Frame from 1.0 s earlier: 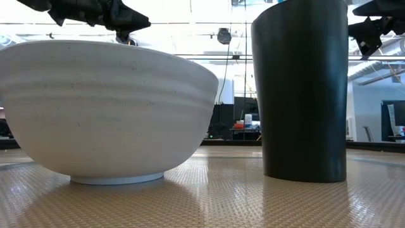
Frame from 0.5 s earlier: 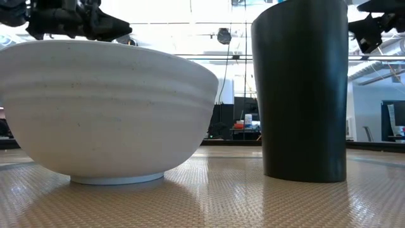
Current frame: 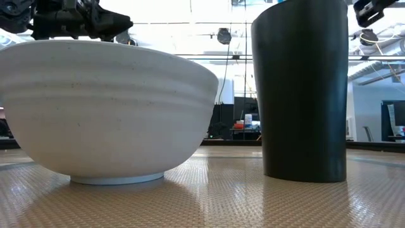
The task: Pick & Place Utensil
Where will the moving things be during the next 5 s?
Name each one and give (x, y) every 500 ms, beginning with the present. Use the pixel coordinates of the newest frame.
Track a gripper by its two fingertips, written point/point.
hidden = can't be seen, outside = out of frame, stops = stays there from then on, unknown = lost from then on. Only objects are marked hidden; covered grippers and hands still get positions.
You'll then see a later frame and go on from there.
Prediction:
robot's left gripper: (133, 24)/(130, 19) (133, 20)/(130, 16) (131, 19)/(128, 14) (131, 18)/(127, 14) (130, 20)/(126, 16) (130, 21)/(126, 18) (121, 26)/(119, 22) (115, 29)/(112, 24) (102, 30)/(98, 25) (91, 28)/(85, 23) (89, 47)/(82, 43)
robot's right gripper: outside outside/(352, 5) (359, 9)/(340, 28) (342, 25)/(323, 42) (332, 25)/(316, 40) (321, 42)/(310, 54) stops

